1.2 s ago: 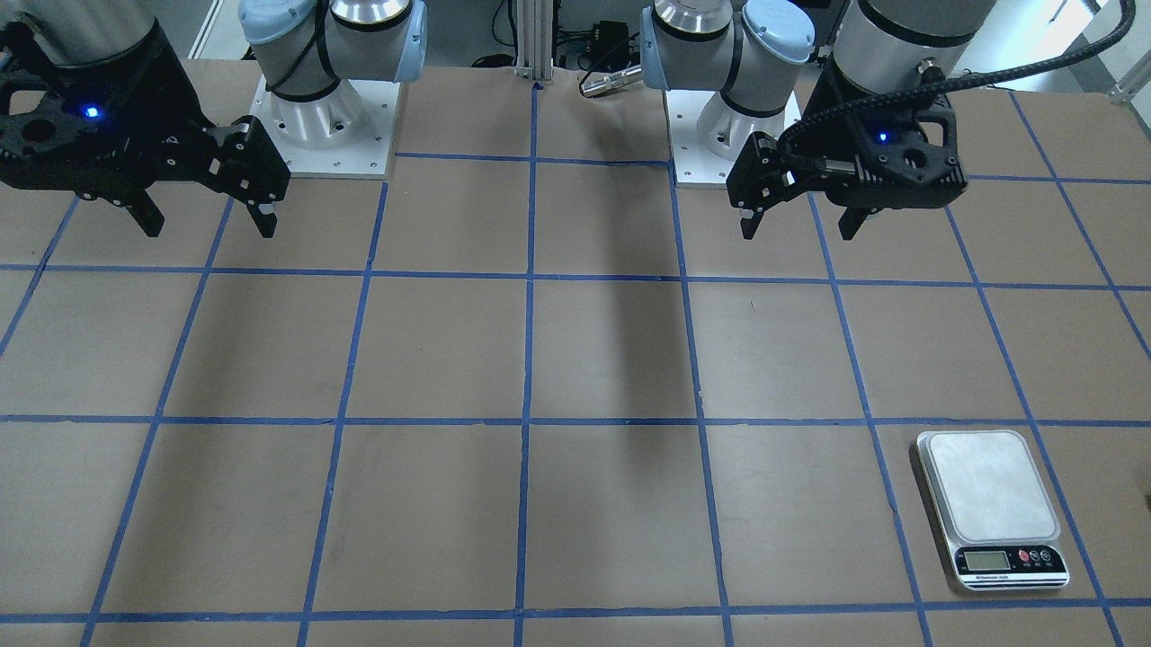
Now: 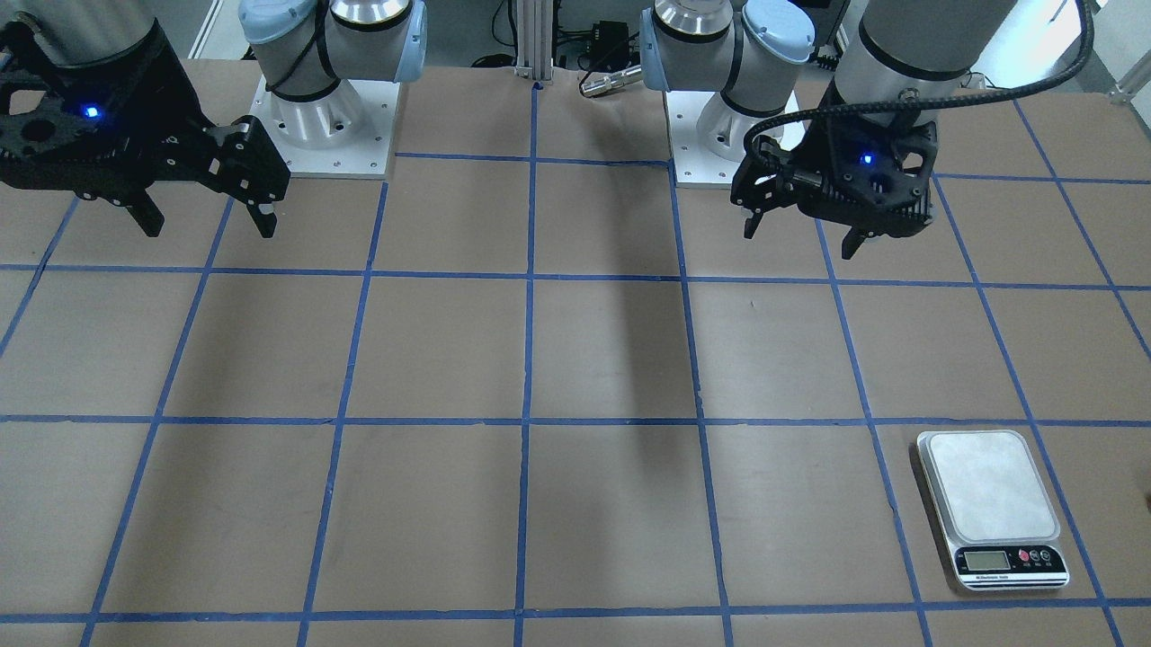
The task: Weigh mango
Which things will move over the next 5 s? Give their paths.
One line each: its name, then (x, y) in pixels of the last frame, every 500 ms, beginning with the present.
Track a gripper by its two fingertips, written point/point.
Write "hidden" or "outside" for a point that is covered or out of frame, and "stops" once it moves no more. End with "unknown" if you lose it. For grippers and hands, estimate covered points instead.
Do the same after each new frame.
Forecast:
robot's left gripper: (843, 252)/(756, 233) (948, 327)/(870, 289) (1051, 382)/(981, 332) (1139, 416)/(1075, 360) outside/(1139, 381) outside outside outside outside outside outside

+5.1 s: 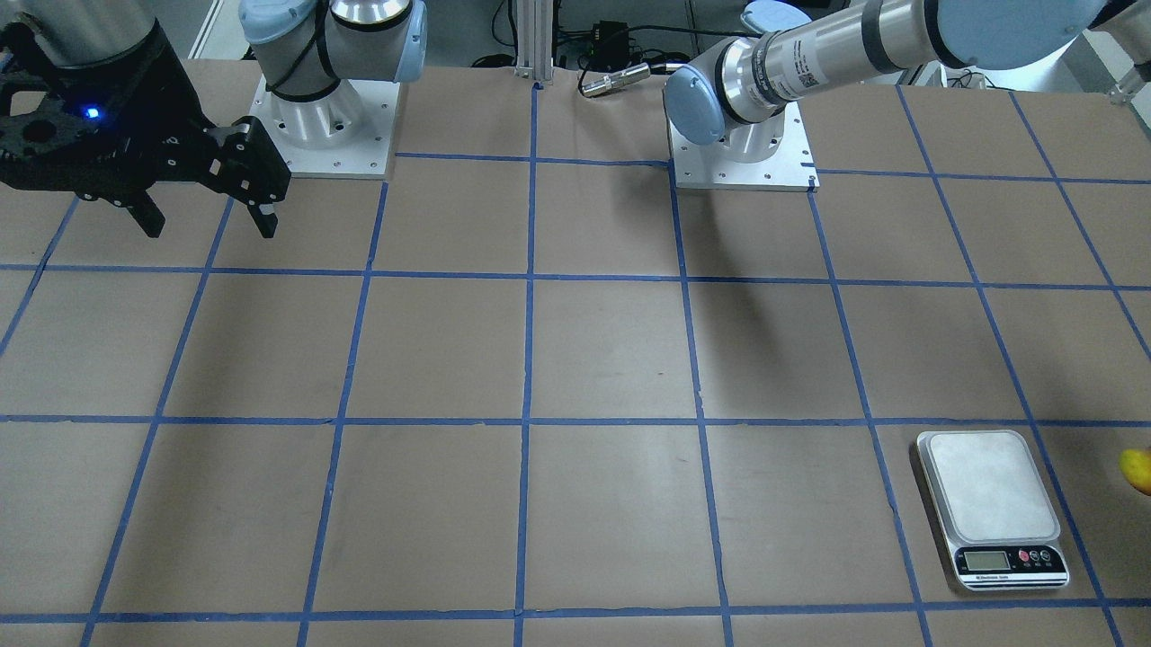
red-yellow mango: (1149, 473) (1088, 479) (1037, 484) (1016, 484) stops
robot's left gripper: outside/(1146, 458) (1103, 504)/(1078, 457) (1039, 518)/(1016, 472) (1014, 513)/(992, 468) (1045, 515)/(1009, 450) (1076, 446)/(1032, 378) (1071, 316)/(1014, 250) (1043, 245)/(973, 190) (966, 232)/(887, 192) (869, 220)/(785, 199) (819, 224)/(735, 222)

